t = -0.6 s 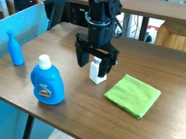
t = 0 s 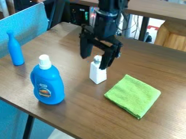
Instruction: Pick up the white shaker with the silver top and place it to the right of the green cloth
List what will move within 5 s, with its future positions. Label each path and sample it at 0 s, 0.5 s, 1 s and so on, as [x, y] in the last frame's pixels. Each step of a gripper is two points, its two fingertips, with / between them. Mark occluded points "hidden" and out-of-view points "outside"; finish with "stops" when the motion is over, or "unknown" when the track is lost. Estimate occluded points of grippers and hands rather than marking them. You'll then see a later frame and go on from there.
white shaker with silver top: [98, 71] [98, 71] [98, 71] [98, 71] [98, 71] [109, 67] [127, 62] [148, 65] [179, 101] [181, 108] [180, 112]
black robot gripper: [84, 58]/[102, 69] [83, 56]/[100, 67] [82, 54]/[98, 64] [83, 58]/[98, 67] [84, 63]/[98, 70] [95, 62]/[110, 69] [114, 58]/[130, 65] [135, 63]/[152, 69] [167, 99]/[185, 107] [172, 105]/[185, 114] [172, 109]/[185, 118]

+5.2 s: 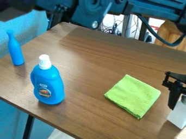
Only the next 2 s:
black robot gripper: [172, 109]/[185, 119] [171, 96]/[185, 110] [149, 84]/[181, 98] [87, 58]/[114, 69] [49, 43]/[74, 51]

